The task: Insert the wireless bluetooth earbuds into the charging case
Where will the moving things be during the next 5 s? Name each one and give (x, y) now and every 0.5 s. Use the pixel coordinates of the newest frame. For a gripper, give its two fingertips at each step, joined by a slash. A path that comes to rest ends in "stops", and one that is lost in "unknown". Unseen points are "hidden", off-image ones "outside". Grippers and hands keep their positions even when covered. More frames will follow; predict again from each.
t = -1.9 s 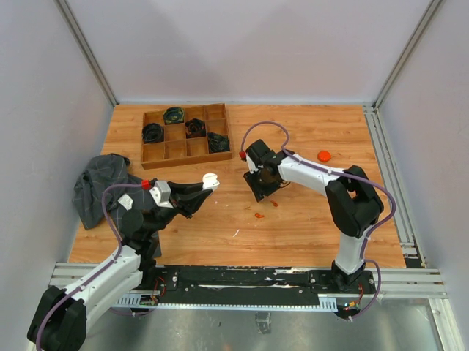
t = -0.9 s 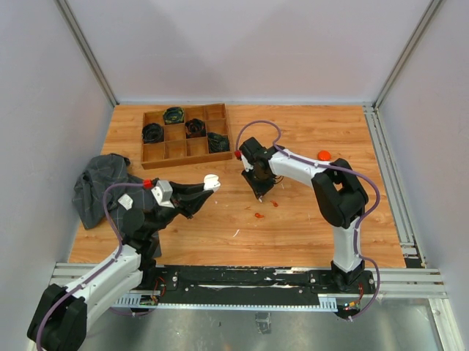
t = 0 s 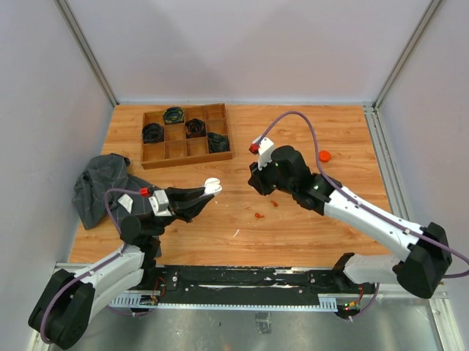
white earbud: hidden (240, 181) (228, 180) (217, 187) (215, 188) (215, 189) stops
robot's right gripper: (249, 181)/(252, 178) (238, 183)/(241, 179) (226, 183)/(228, 178) (214, 190)/(216, 185) (214, 186)/(216, 181) (215, 188)/(216, 183) stops

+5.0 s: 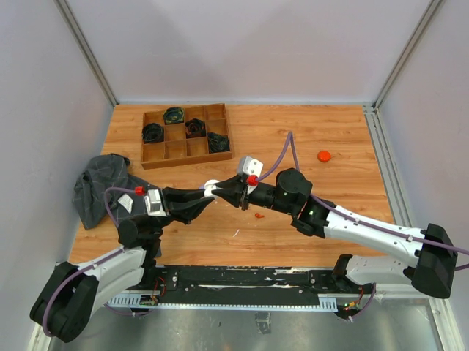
white earbud: (212, 191) (209, 188) (211, 188) (212, 189) (213, 190) (213, 192) (213, 192) (215, 194) (215, 195) (216, 197) (218, 200)
robot's right gripper: (212, 190)/(214, 185) (210, 189)/(212, 183) (211, 193)/(214, 185) (211, 197)/(215, 187) (212, 200)/(216, 189) (214, 206)/(218, 191) (219, 211)/(222, 197) (217, 209)/(220, 195) (217, 213)/(218, 201) (212, 212)/(213, 200) (218, 217)/(220, 195)

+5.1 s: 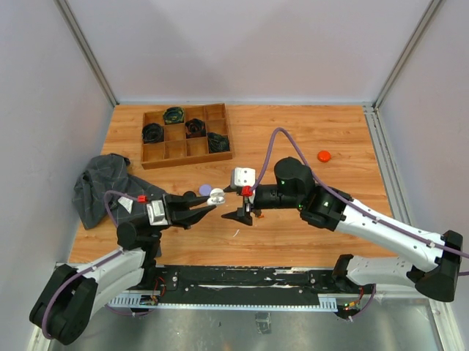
white charging case: (216, 197) (221, 199) (219, 197) (215, 193) (209, 196) (205, 204) stops
robot's left gripper: (213, 198)/(215, 205) (218, 200)/(219, 206) (217, 195)/(219, 201) (215, 184)/(218, 188) (205, 198)/(209, 197) (201, 204)/(205, 202) (190, 206)/(205, 196) (180, 193)/(201, 185) (181, 191)/(202, 188) stops
robot's right gripper: (222, 215)/(223, 191) (222, 216)/(222, 189) (223, 216)/(222, 190) (230, 214)/(234, 188) (240, 214)/(249, 191) (240, 212)/(251, 189) (245, 204)/(259, 183) (264, 177)/(286, 165) (298, 160)/(322, 159) (314, 154)/(333, 157) (315, 155)/(326, 157)

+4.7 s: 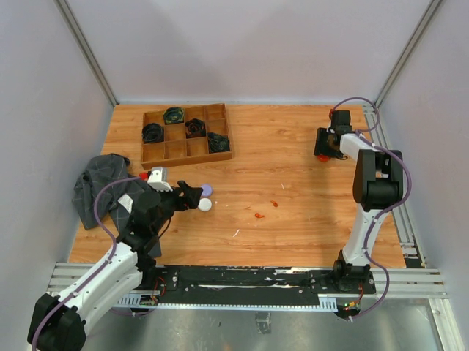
orange charging case: (324, 156) (317, 161) (281, 174) (244, 190) hidden hidden hidden (225, 198) stops
robot's left gripper: (182, 188)/(201, 187) (187, 188)/(204, 189) (199, 187)/(212, 189) (214, 191)/(222, 194) (222, 196)/(227, 198) (227, 201)/(230, 202) (229, 202)/(231, 203) (222, 194)/(224, 197) (219, 189)/(221, 194) (220, 194)/(222, 200) (222, 195)/(223, 201)
robot's right gripper: (316, 154)/(329, 156) (311, 159)/(323, 161) (269, 174)/(279, 168) (237, 200)/(240, 186) (229, 211)/(228, 196) (227, 213)/(225, 198) (228, 214)/(225, 194) (237, 204)/(238, 177) (231, 204)/(232, 184) (228, 202)/(228, 190) (227, 200)/(227, 195)

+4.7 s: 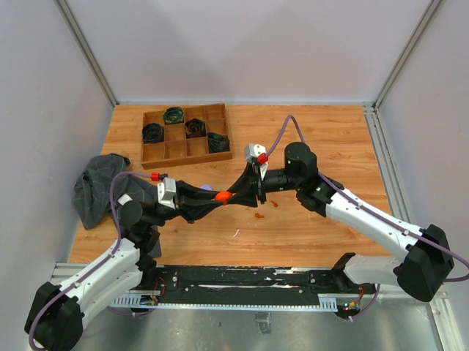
orange charging case: (224, 197) (225, 196) (226, 195) (226, 195) (225, 195) (225, 196) (226, 198) (223, 197) (216, 193) (214, 191) (213, 190)
robot's left gripper: (221, 195)/(223, 201) (221, 194)/(223, 202) (223, 193)/(226, 205) (224, 193)/(226, 205) (225, 196)/(226, 201) (225, 196)/(226, 202) (225, 199)/(226, 205) (224, 198)/(225, 203) (215, 196)/(218, 200) (213, 195)/(216, 199) (212, 194)/(215, 198)
robot's right gripper: (227, 201)/(227, 193) (227, 199)/(227, 195) (229, 197)/(229, 192) (229, 198)/(229, 193) (228, 197)/(228, 192) (227, 198)/(227, 186) (228, 195)/(230, 182) (231, 190)/(237, 173) (252, 198)/(262, 185) (257, 219)/(266, 209) (256, 224)/(263, 215)

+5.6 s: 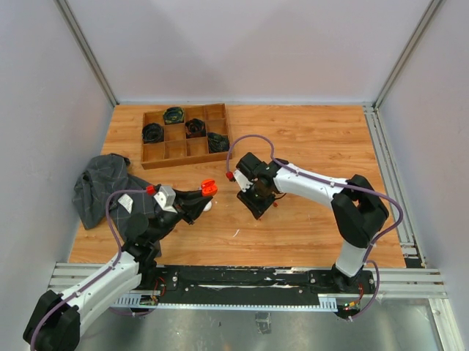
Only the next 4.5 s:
orange earbud: (259, 217) (259, 217) (259, 216) hidden (237, 188) (229, 189) (218, 191) (209, 195) stops
robot's right gripper: (256, 218)/(261, 212) (255, 217)/(259, 212) (256, 217)/(259, 214) (250, 207)/(252, 204) (239, 191)/(241, 187) (224, 196)/(225, 191) (214, 195)/(215, 190) (207, 198)/(207, 193) stops

